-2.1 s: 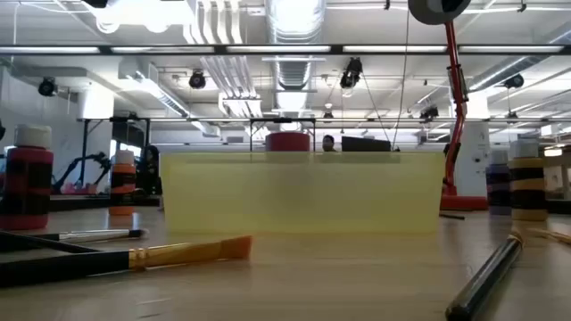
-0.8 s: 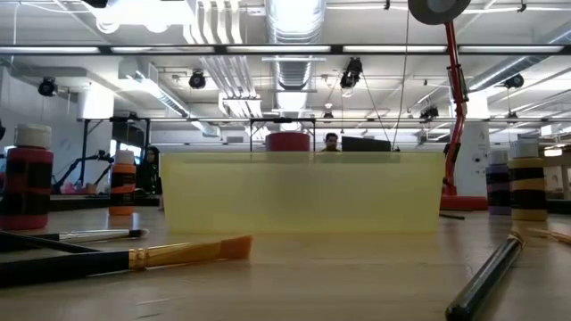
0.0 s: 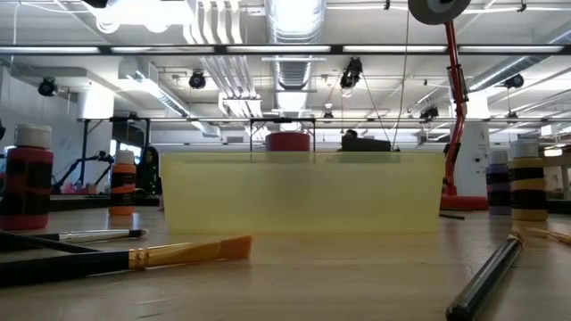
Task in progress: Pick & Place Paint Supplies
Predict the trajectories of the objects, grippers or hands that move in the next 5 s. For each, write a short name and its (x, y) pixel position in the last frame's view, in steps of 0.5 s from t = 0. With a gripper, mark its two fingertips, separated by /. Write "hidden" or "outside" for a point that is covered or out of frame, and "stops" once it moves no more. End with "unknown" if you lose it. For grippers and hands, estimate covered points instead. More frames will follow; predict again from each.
robot's right gripper: outside (384, 11)/(385, 17) (384, 73)/(384, 74) (396, 114)/(394, 113) (391, 147)/(388, 146) (387, 175)/(383, 174) (395, 191)/(391, 190) (394, 198)/(390, 196) (392, 198)/(388, 195) (391, 197)/(388, 195) (397, 202)/(392, 199)

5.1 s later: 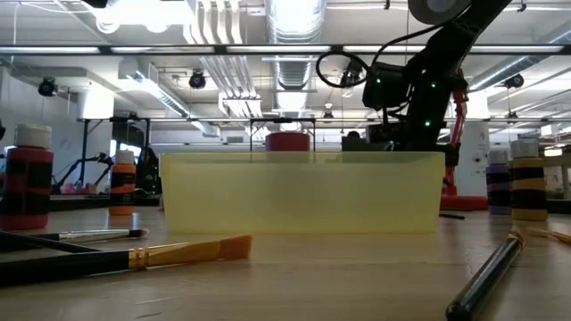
thin black paintbrush: hidden hidden hidden hidden hidden hidden hidden (357, 68) (312, 33) (289, 62) (281, 101)
robot's right gripper: (398, 205)/(394, 201) (392, 203)/(389, 201) (392, 203)/(389, 201) (393, 209)/(390, 206) (389, 214)/(388, 214) (387, 191)/(387, 191) (360, 122)/(360, 122) (329, 21)/(329, 21) outside (282, 11)/(282, 11) (273, 53)/(273, 53)

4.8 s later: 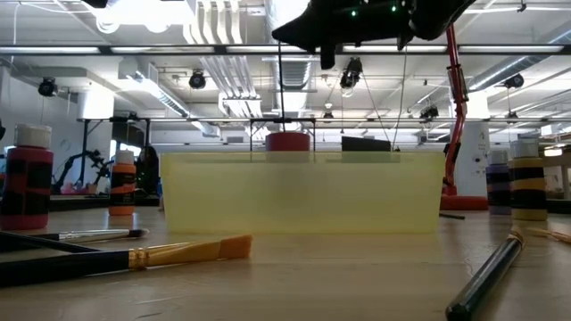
thin black paintbrush: (282, 86) (279, 122) (285, 146) (288, 153) (285, 165) (285, 168) hidden hidden hidden hidden hidden
red cup: (288, 175) (288, 175) (288, 175) (288, 175) (288, 175) (290, 175) (302, 174) stops
robot's right gripper: (274, 38)/(274, 38) (268, 75)/(268, 75) (274, 100)/(274, 100) (277, 103)/(277, 103) (273, 117)/(273, 117) (273, 120)/(273, 120) (272, 118)/(276, 123) (280, 65)/(285, 76) (315, 28)/(316, 39) (355, 7)/(353, 20) outside

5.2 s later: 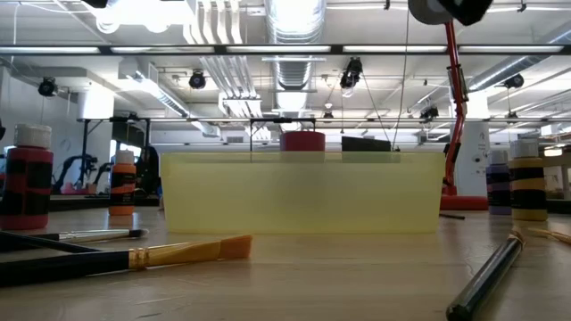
thin black paintbrush: hidden hidden hidden hidden hidden hidden hidden hidden hidden (491, 35) (406, 41)
robot's right gripper: outside outside outside outside outside outside outside outside (501, 12)/(501, 12) (385, 10)/(385, 10) outside

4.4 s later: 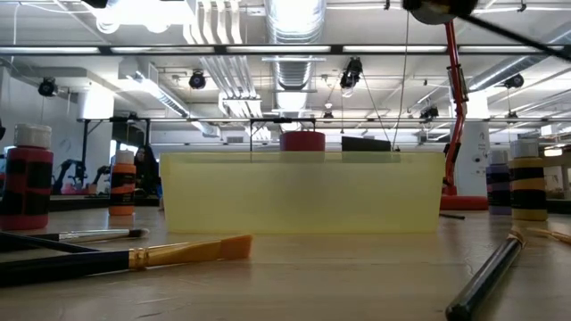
thin black paintbrush: (509, 34) (423, 40) (338, 46) (303, 62) (302, 84) (300, 109) (295, 140) (294, 156) (295, 168) (295, 172) hidden
robot's right gripper: (406, 9)/(406, 9) outside (281, 1)/(281, 1) outside (290, 30)/(290, 30) (294, 57)/(294, 57) (284, 88)/(284, 88) (282, 104)/(282, 104) (282, 117)/(282, 117) (282, 121)/(283, 121) (282, 122)/(287, 126)

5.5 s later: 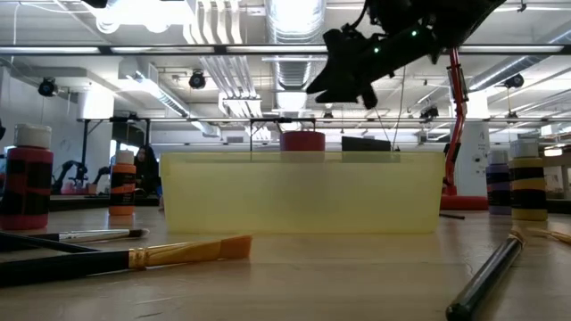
robot's right gripper: (309, 92)/(318, 100) (345, 117)/(356, 124) (335, 154)/(350, 163) (326, 171)/(347, 179) (329, 181)/(348, 188) (335, 196)/(357, 202) (341, 197)/(354, 200) (351, 198)/(359, 199) (341, 154)/(348, 156) (344, 125)/(351, 128) (344, 93)/(351, 96)

